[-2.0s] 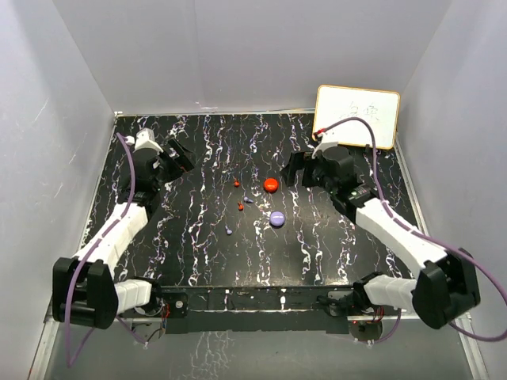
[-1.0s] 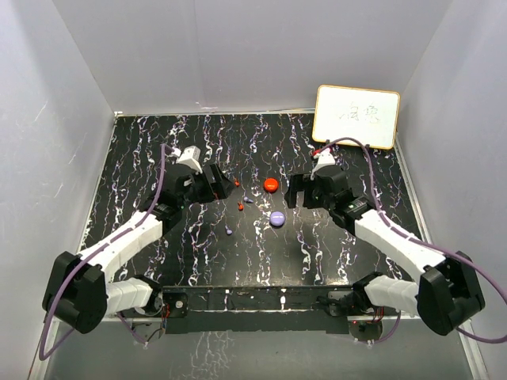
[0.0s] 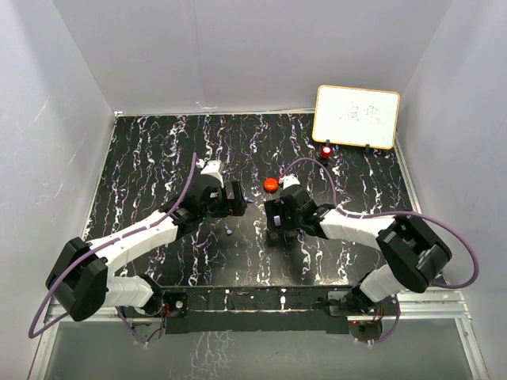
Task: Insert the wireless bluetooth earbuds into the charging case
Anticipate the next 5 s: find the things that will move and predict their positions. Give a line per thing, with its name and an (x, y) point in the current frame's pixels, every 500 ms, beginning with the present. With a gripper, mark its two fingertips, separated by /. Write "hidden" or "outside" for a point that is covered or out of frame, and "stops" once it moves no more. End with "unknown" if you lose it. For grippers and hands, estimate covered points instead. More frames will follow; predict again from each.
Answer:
purple charging case: (277, 218) hidden hidden hidden hidden hidden hidden (267, 198) (257, 192) (265, 189) (272, 190)
robot's left gripper: (220, 205)/(246, 204) (219, 205)/(243, 204) (220, 206)/(241, 205) (249, 200)/(263, 198) (262, 198)/(272, 197) (264, 203)/(270, 202) (266, 204)/(270, 203) (265, 200)/(267, 200) (255, 192)/(257, 192) (263, 187)/(264, 187) (272, 189)/(272, 188)
robot's right gripper: (268, 225)/(291, 219) (271, 222)/(285, 218) (273, 221)/(285, 217) (270, 209)/(282, 203) (266, 211)/(277, 204) (265, 210)/(276, 203) (264, 209)/(275, 202) (258, 212)/(280, 198) (278, 191)/(297, 185) (280, 189)/(289, 188) (279, 187)/(283, 187)

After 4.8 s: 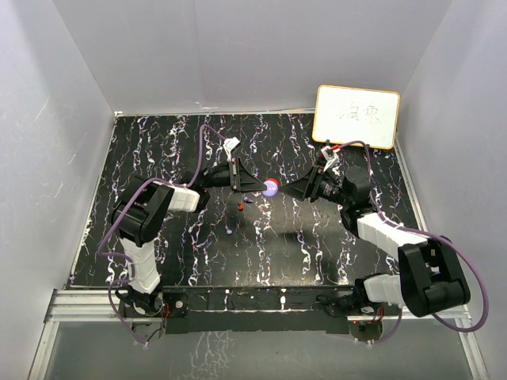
purple charging case: (270, 188) (276, 192) (278, 189) (278, 186) (278, 186) (277, 188) (280, 189) (282, 187) stops
robot's left gripper: (267, 188)/(268, 187) (275, 192)/(276, 192) (275, 189)/(276, 188) (276, 187)/(277, 186) (276, 186)/(277, 185) (275, 188)/(276, 186) (277, 189)/(278, 188) (272, 195)/(280, 185) (262, 189)/(277, 182) (266, 194)/(281, 188) (264, 197)/(280, 190)
robot's right gripper: (280, 187)/(285, 187) (279, 185)/(282, 185) (282, 187)/(284, 188) (282, 187)/(283, 188) (281, 186)/(282, 187) (282, 184)/(282, 186) (282, 184)/(282, 185) (285, 183)/(285, 185) (286, 181)/(287, 182) stops

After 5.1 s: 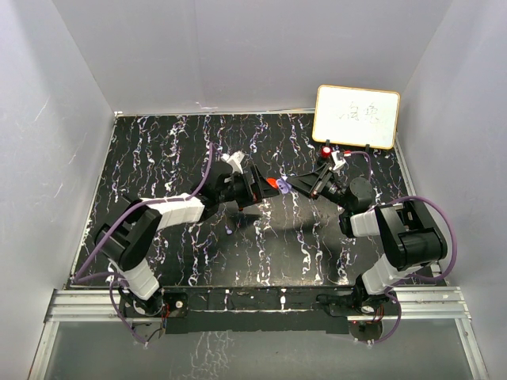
robot's left gripper: (262, 200)/(279, 193) (240, 191)/(261, 185) (219, 204)/(241, 199) (215, 219)/(239, 216) (214, 227)/(240, 225) (219, 233)/(245, 231) (219, 232)/(245, 230) (217, 233)/(242, 231) (227, 232)/(250, 230) (231, 229)/(253, 227) (235, 231)/(257, 228)

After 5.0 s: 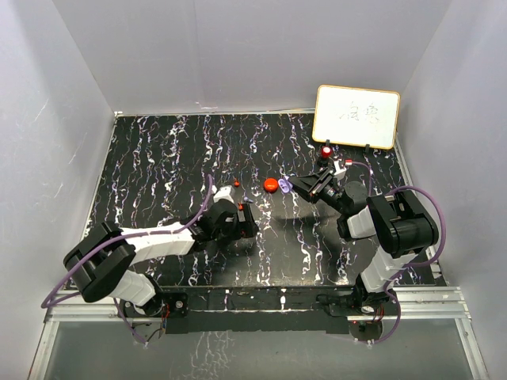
robot's left gripper: (236, 232)/(258, 229) (234, 238)/(256, 235) (219, 233)/(245, 234) (225, 227)/(250, 234) (230, 230)/(254, 238) (235, 231)/(257, 238) (234, 233)/(253, 238) (232, 230)/(248, 233) (233, 228)/(243, 230) (238, 226)/(244, 227) (234, 226)/(246, 229)

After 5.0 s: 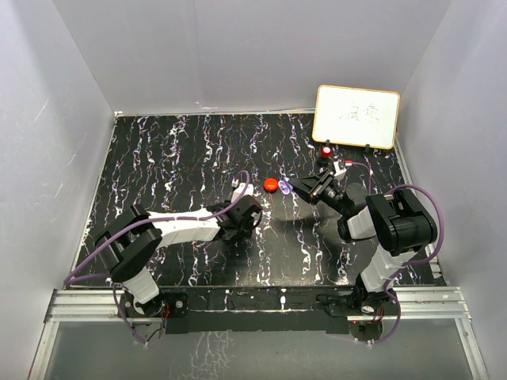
purple charging case: (285, 186) (285, 186) (285, 186) (285, 186) (285, 186) (286, 185) (288, 181) (288, 178) (288, 174) stops
robot's left gripper: (234, 226)/(246, 229) (236, 228)/(245, 230) (237, 230)/(244, 231) (239, 230)/(243, 231) (238, 226)/(241, 227) (256, 186)/(260, 187) (267, 168)/(271, 169) (270, 159)/(273, 159) (275, 161)/(278, 161) (279, 163)/(282, 163) (279, 165)/(282, 166)
robot's right gripper: (289, 180)/(289, 183) (289, 180)/(289, 182) (289, 180)/(289, 182) (289, 180)/(289, 182) (289, 180)/(289, 182) (289, 180)/(289, 182) (292, 175)/(291, 178) (294, 170)/(292, 174) (293, 169)/(291, 173) (290, 165)/(288, 169) (288, 167)/(287, 171)

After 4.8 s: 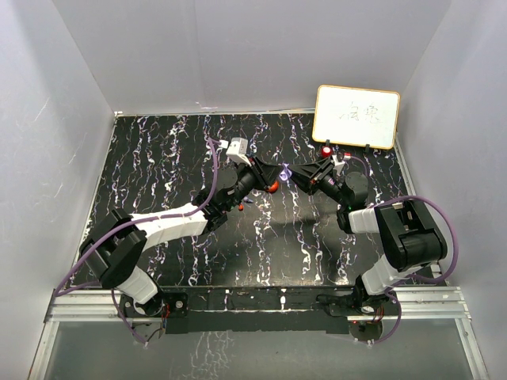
robot's left gripper: (279, 165)/(282, 166) (280, 165)/(283, 165) (280, 166)/(283, 166) (281, 166)/(284, 166) (281, 166)/(284, 166) (281, 166)/(284, 167) (280, 166)/(285, 167) (279, 166)/(286, 167) (266, 161)/(282, 163) (230, 177)/(255, 176) (235, 203)/(257, 202)

